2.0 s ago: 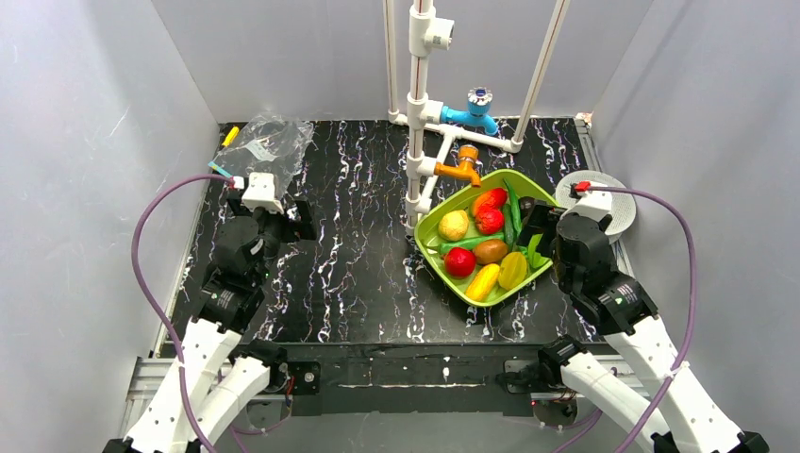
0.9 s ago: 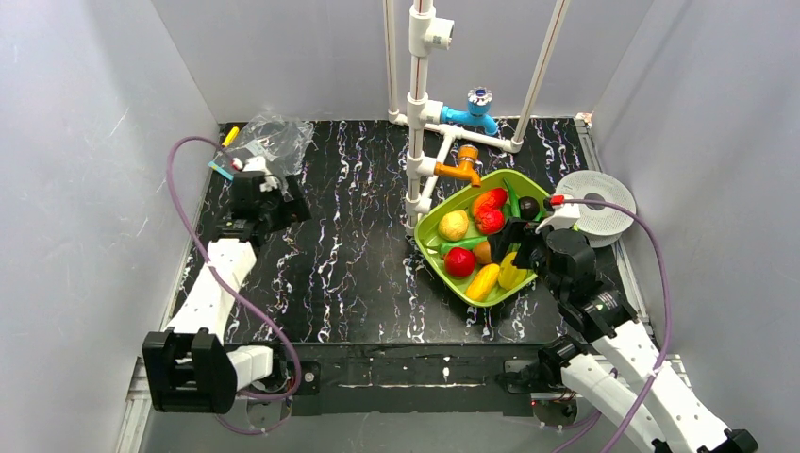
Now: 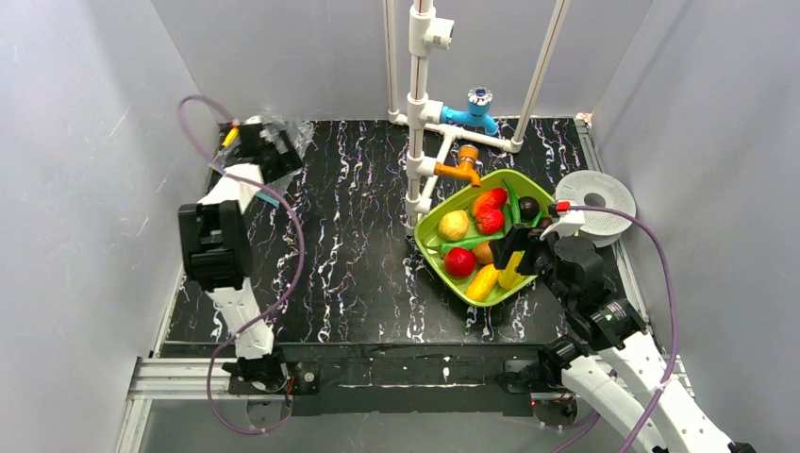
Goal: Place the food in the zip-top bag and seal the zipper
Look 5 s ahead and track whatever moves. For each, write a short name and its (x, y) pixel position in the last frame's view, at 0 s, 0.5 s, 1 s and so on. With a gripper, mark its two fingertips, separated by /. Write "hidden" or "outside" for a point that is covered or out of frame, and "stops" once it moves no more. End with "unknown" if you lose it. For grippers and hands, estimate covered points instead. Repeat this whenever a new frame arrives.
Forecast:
clear zip-top bag with blue zipper: (264, 155) (263, 153) (267, 160) (283, 183) (308, 224) (337, 268) (334, 265) (326, 253) (334, 266) (352, 260) (365, 252)
robot's left gripper: (271, 174)/(299, 162) (275, 162)/(303, 171) (283, 174)/(283, 174) (287, 185)/(287, 185) (322, 239)/(322, 239) (325, 254)/(325, 254) (326, 256)/(326, 256) (327, 256)/(327, 256) (311, 260)/(332, 230) (336, 262)/(366, 258) (370, 278)/(386, 285)
robot's right gripper: (491, 241)/(526, 242) (489, 254)/(523, 256) (483, 256)/(516, 257) (460, 270)/(491, 266) (406, 304)/(432, 277) (374, 287)/(389, 265) (373, 286)/(381, 272) (369, 284)/(370, 284) (372, 279)/(372, 279) (385, 257)/(385, 257) (384, 263)/(384, 263)

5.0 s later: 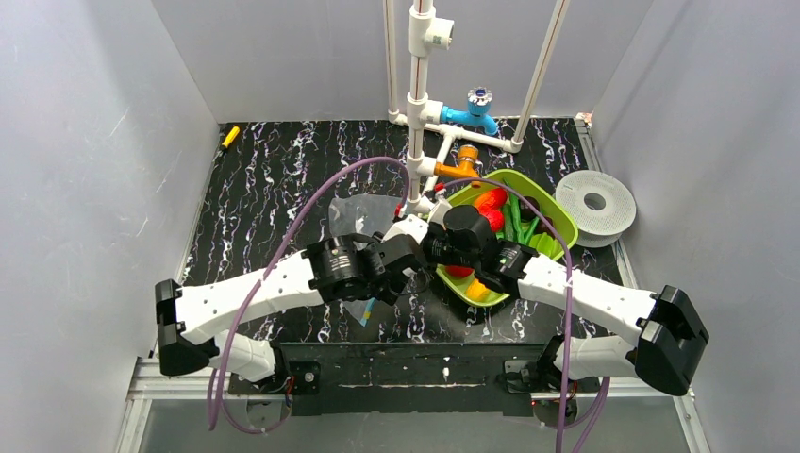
robot's left gripper: (380, 275)/(393, 285) (374, 273)/(382, 278) (362, 271)/(378, 281) (361, 268)/(385, 284) (363, 272)/(376, 281) (357, 271)/(377, 284) (360, 272)/(383, 287) (361, 275)/(378, 286) (363, 278)/(376, 286) (368, 284)/(368, 284) (355, 276)/(377, 287)

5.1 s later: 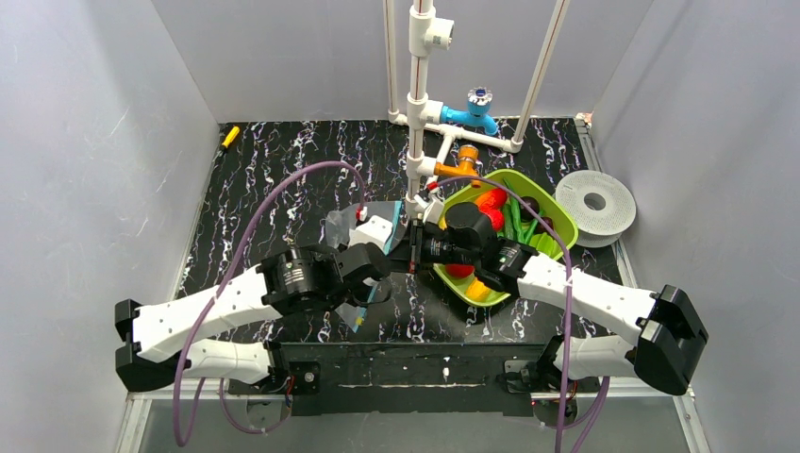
clear zip-top bag with blue zipper: (361, 257) (362, 260) (364, 263) (365, 265) (365, 266) (362, 273) (358, 279) (354, 279) (352, 277) (353, 275) (355, 270)
robot's left gripper: (364, 283)/(369, 286) (338, 243)/(371, 246) (365, 225)/(391, 230) (368, 224)/(391, 229) (372, 227)/(391, 231) (370, 233)/(385, 236) (380, 236)/(380, 236) (378, 235)/(378, 235) (376, 235)/(376, 235) (374, 236)/(375, 236) (356, 255)/(378, 262)
robot's right gripper: (378, 265)/(378, 265) (381, 270)/(381, 270) (379, 275)/(379, 275) (379, 275)/(379, 275) (379, 275)/(379, 275) (379, 275)/(379, 275) (379, 276)/(379, 276) (379, 276)/(384, 273) (381, 260)/(386, 257) (375, 261)/(375, 261) (372, 249)/(372, 249)

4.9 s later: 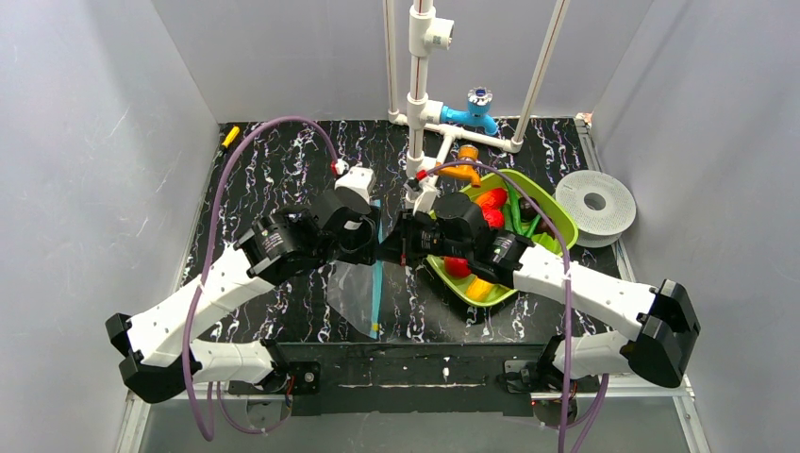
clear zip-top bag with blue zipper: (355, 270) (354, 267) (359, 263) (363, 259) (369, 258) (370, 258) (360, 257) (335, 260) (327, 253) (324, 249) (322, 248)
robot's left gripper: (362, 241)/(377, 246) (355, 260)/(378, 268) (342, 252)/(368, 260) (349, 243)/(381, 255) (344, 241)/(367, 249) (347, 243)/(368, 250) (353, 232)/(353, 232) (343, 246)/(343, 246) (353, 234)/(353, 234) (357, 232)/(357, 232) (350, 233)/(350, 233)
robot's right gripper: (373, 253)/(373, 253) (373, 249)/(373, 249) (377, 246)/(377, 246) (378, 241)/(378, 241) (384, 245)/(384, 245) (385, 244)/(385, 244) (360, 257)/(360, 257) (363, 271)/(381, 267) (418, 265)/(438, 261) (485, 242)/(517, 256) (499, 254)/(533, 268)

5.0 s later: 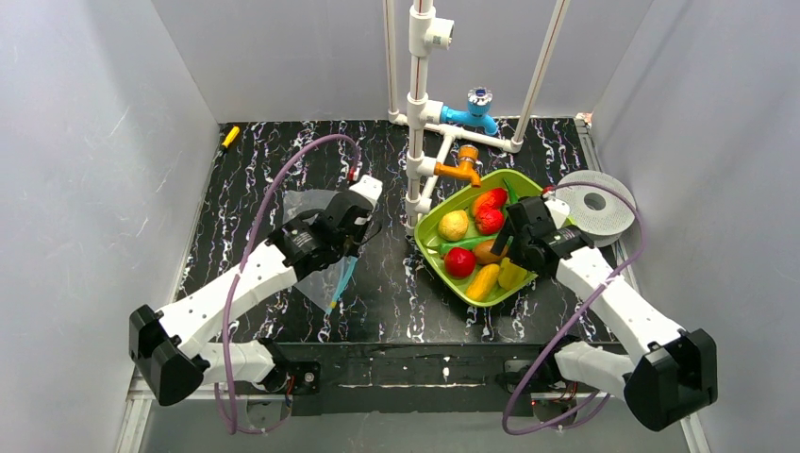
clear zip-top bag with blue zipper: (322, 248) (323, 248) (324, 248) (325, 248) (329, 251) (344, 271) (351, 279) (361, 271) (357, 269) (361, 267) (376, 280)
yellow star fruit: (512, 270) (512, 270) (512, 270) (509, 267) (489, 254) (423, 263) (398, 271) (397, 273) (393, 281) (391, 283) (401, 268)
robot's left gripper: (352, 233)/(352, 233) (352, 235)/(352, 235) (352, 235)/(352, 235) (354, 237)/(354, 237) (360, 243)/(360, 243) (378, 259)/(378, 259) (385, 268)/(385, 268) (383, 254)/(383, 254) (389, 253)/(389, 253) stops
robot's right gripper: (501, 251)/(533, 267) (498, 260)/(527, 269) (502, 263)/(527, 270) (502, 251)/(527, 259) (474, 241)/(496, 246) (399, 263)/(412, 256) (384, 269)/(394, 261) (385, 270)/(400, 267) (382, 271)/(398, 267) (374, 289)/(387, 278) (396, 252)/(412, 250)

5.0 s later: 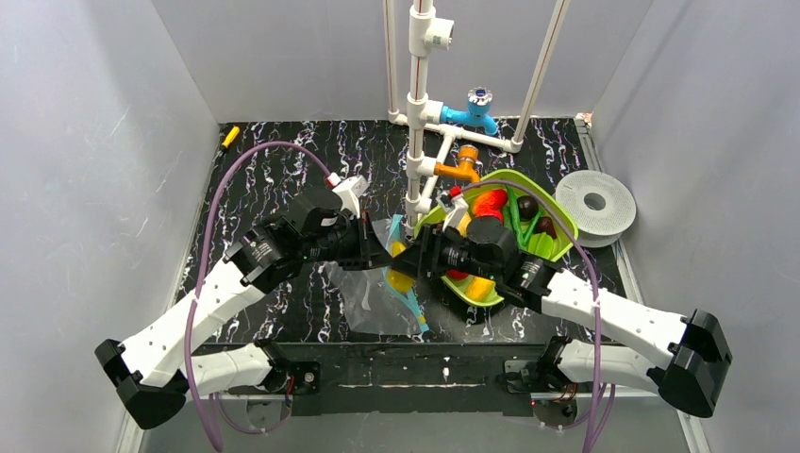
clear zip-top bag with blue zipper: (376, 280) (379, 274) (379, 267) (396, 255) (386, 270) (382, 269) (377, 266) (366, 262) (346, 262) (351, 265) (352, 267)
yellow star fruit: (401, 268) (399, 270) (401, 273) (396, 276) (386, 288) (381, 295) (382, 294) (371, 286) (336, 283) stops
robot's left gripper: (392, 260)/(392, 260) (383, 253)/(383, 253) (389, 246)/(389, 246) (396, 249)/(396, 249) (379, 245)/(379, 245) (376, 248)/(376, 248) (352, 261)/(365, 260) (322, 239)/(322, 239) (344, 267)/(344, 267) (341, 263)/(349, 264) (347, 259)/(348, 259)
robot's right gripper: (389, 262)/(404, 259) (387, 267)/(405, 260) (388, 270)/(403, 262) (390, 269)/(396, 266) (402, 267)/(421, 257) (392, 260)/(394, 259) (383, 250)/(383, 250) (368, 232)/(368, 232) (375, 259)/(375, 259) stops

